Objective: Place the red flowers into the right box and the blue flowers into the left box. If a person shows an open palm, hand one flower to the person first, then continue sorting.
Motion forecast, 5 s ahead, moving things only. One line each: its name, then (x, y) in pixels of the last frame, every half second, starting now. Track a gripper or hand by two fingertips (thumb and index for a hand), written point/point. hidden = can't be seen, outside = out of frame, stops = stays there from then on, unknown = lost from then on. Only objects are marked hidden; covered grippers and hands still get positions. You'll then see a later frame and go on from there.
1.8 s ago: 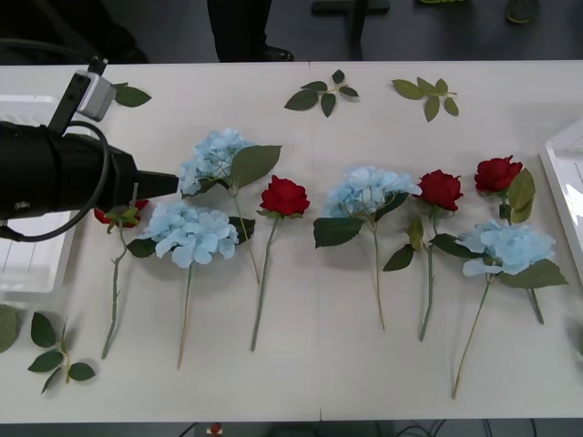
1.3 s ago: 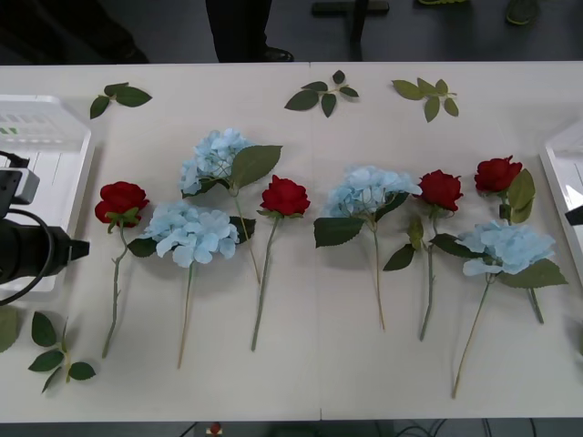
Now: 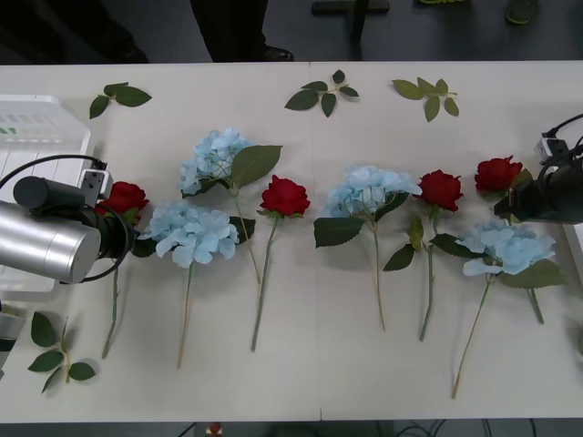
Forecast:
red rose: (119, 253) (112, 255) (102, 240) (91, 220) (167, 183) (264, 140) (312, 130) (328, 141) (337, 147) (343, 151) (347, 155)
dark green leaf sprig: (58, 353) (58, 353) (39, 351) (16, 347) (11, 347) (11, 347) hidden hidden hidden hidden hidden
left gripper: (135, 244)/(113, 241) (120, 244)/(110, 242) (107, 231)/(101, 229) (95, 214)/(90, 212) (174, 184)/(169, 182) (276, 152)/(272, 148) (324, 143)/(320, 139) (337, 149)/(332, 146) (346, 154)/(341, 150) (353, 156)/(348, 152) (357, 159)/(353, 155)
right gripper: (495, 210)/(512, 208) (489, 219)/(512, 217) (496, 221)/(512, 219) (505, 221)/(512, 219) outside outside outside outside outside outside (520, 204)/(532, 163)

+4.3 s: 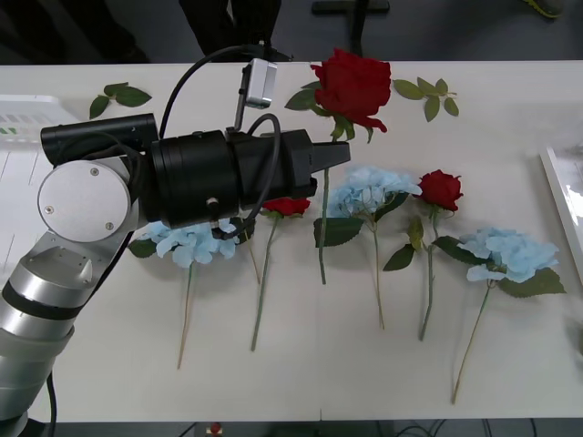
red rose: (341, 147) (347, 157) (347, 154) (347, 152) (347, 152) (347, 154) (347, 154) (360, 138) (397, 60) (394, 23) (381, 17)
left gripper: (350, 153)/(345, 149) (357, 160)/(353, 157) (357, 157)/(353, 154) (357, 156)/(353, 152) (357, 156)/(353, 152) (357, 156)/(353, 152) (363, 155)/(340, 153) (344, 156)/(309, 153) (324, 160)/(288, 152) stops
right gripper: outside (546, 186)/(565, 148) (481, 232)/(482, 186) (410, 263)/(404, 214) (337, 267)/(341, 221) (327, 250)/(330, 234) (326, 245)/(328, 238) (335, 231)/(337, 225) (367, 143)/(370, 137) (379, 64)/(383, 57) (371, 52)/(376, 44)
human hand: outside outside outside (350, 126)/(323, 157) (348, 127)/(321, 157) (349, 129)/(322, 160) (349, 131)/(322, 162) (348, 133)/(321, 164) (350, 129)/(323, 163) (376, 30)/(355, 49) (375, 11)/(367, 37)

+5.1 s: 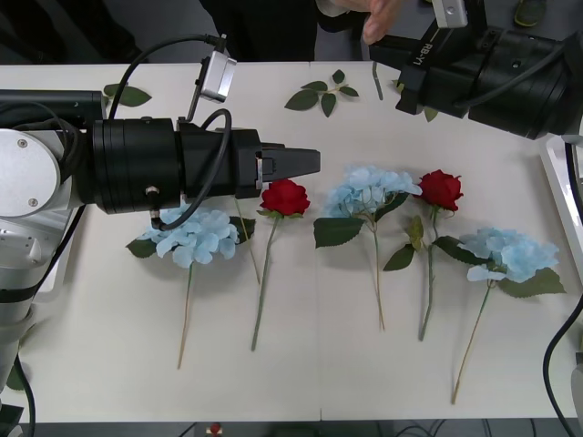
blue hydrangea: (190, 262) (190, 262) (190, 262) (190, 262) (190, 262) (190, 262) (190, 262) (194, 255) (191, 250) (132, 209) (40, 139)
left gripper: (320, 161)/(284, 152) (320, 161)/(284, 152) (320, 161)/(284, 152) (296, 171)/(257, 158) (226, 254)/(197, 244) (199, 281)/(174, 274) (200, 272)/(175, 267) (198, 264)/(183, 261) (193, 262)/(186, 259) outside outside
right gripper: (369, 52)/(373, 45) (355, 64)/(383, 25) (348, 90)/(385, 32) (406, 153)/(433, 108) (447, 187)/(475, 168) (469, 231)/(495, 223) (477, 283)/(501, 275) (477, 308)/(500, 301) (463, 311)/(489, 306) (457, 312)/(482, 308) (461, 313)/(481, 309)

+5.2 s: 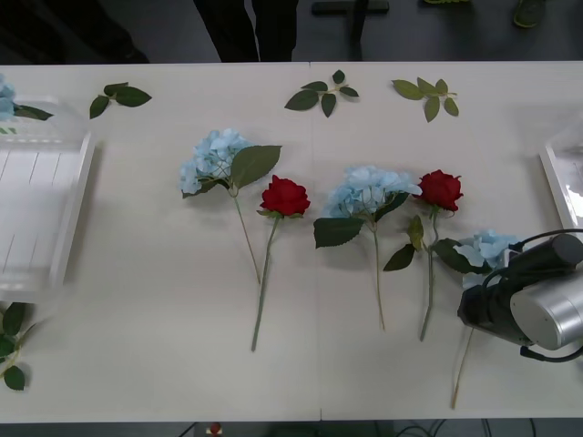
blue hydrangea: (3, 111) (3, 122) (9, 152) (10, 169) (9, 182) (9, 187) stops
blue hydrangea: (490, 295) (487, 297) (513, 273) (493, 191) (461, 97) (412, 38) (381, 43) (373, 50) (373, 50) (373, 50) (314, 64)
left gripper: outside outside outside outside (215, 155)/(179, 141) (265, 194)/(235, 170) (325, 213)/(293, 177) (367, 193)/(337, 164) (385, 173)/(366, 157) (378, 166)/(373, 162) (302, 165)/(296, 161)
right gripper: (463, 313)/(481, 310) (467, 315)/(475, 313) (499, 294)/(506, 291) (480, 221)/(485, 218) (446, 137)/(450, 132) (390, 80)/(394, 75) (361, 84)/(364, 79) (351, 92)/(354, 86) (351, 91)/(354, 86) (351, 88)/(361, 86) (353, 76)/(387, 77)

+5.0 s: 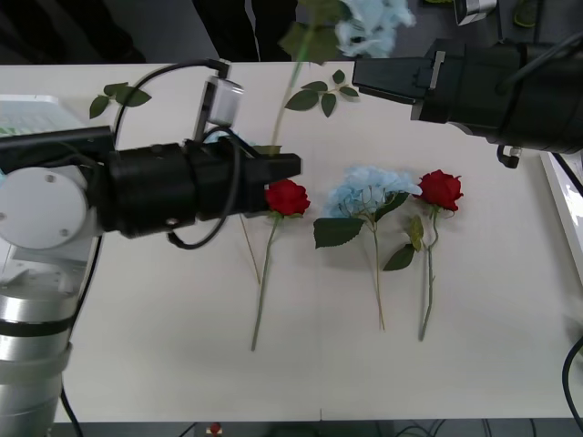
red rose: (435, 239) (435, 239) (435, 239) (435, 239) (435, 239) (435, 239) (434, 240) (433, 241) (433, 219) (434, 192) (429, 214)
blue hydrangea: (314, 64) (159, 51) (4, 38) hidden (1, 115) (3, 129) (6, 136) (9, 144) stops
small green leaf sprig: (407, 247) (407, 247) (407, 247) (407, 247) (407, 247) (409, 245) (413, 242) (416, 239) (420, 210) (425, 175) (415, 202)
right gripper: (353, 76)/(387, 77) (397, 133)/(428, 131) (441, 190)/(469, 185) (436, 226)/(459, 221) (428, 236)/(451, 231) (424, 243)/(444, 238) (425, 245)/(440, 241) (426, 247)/(435, 243) (431, 223)/(437, 219) (436, 191)/(442, 187) (448, 199)/(455, 195)
human hand: outside outside outside outside outside (375, 61)/(348, 95) (362, 105)/(333, 140) (348, 150)/(318, 184) (345, 155)/(315, 189) (345, 152)/(315, 185) (346, 149)/(316, 183)

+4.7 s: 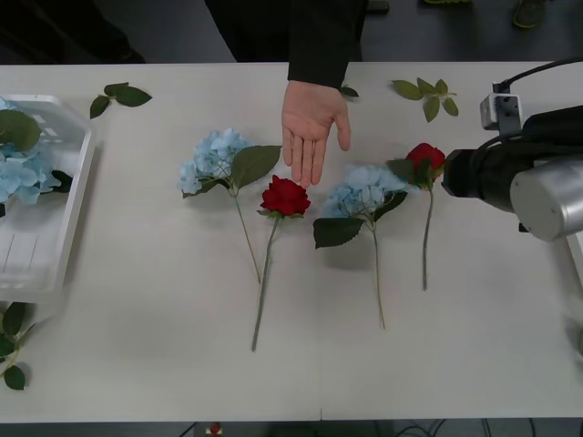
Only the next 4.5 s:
red rose: (427, 202) (430, 222) (430, 226) (430, 226) (431, 227) (431, 229) (432, 230) (458, 180) hidden hidden
blue hydrangea: (368, 226) (366, 227) (366, 227) (366, 227) (366, 227) (366, 227) (360, 231) (355, 234) stops
small green leaf sprig: (411, 173) (418, 221) (405, 230) stops
right gripper: (445, 184)/(451, 180) (449, 209)/(458, 205) (437, 223)/(455, 219) (415, 232)/(439, 228) (412, 232)/(434, 229) (414, 230)/(432, 228) (423, 231)/(433, 228) (459, 192)/(466, 188) (464, 114)/(470, 109) (437, 27)/(444, 22)
human hand: (345, 149)/(315, 184) (346, 149)/(317, 183) (345, 151)/(316, 185) (345, 153)/(317, 186) (346, 153)/(317, 186) (346, 153)/(318, 186) (346, 154)/(318, 186) (346, 153)/(317, 186) (331, 145)/(319, 168) (307, 133)/(323, 139)

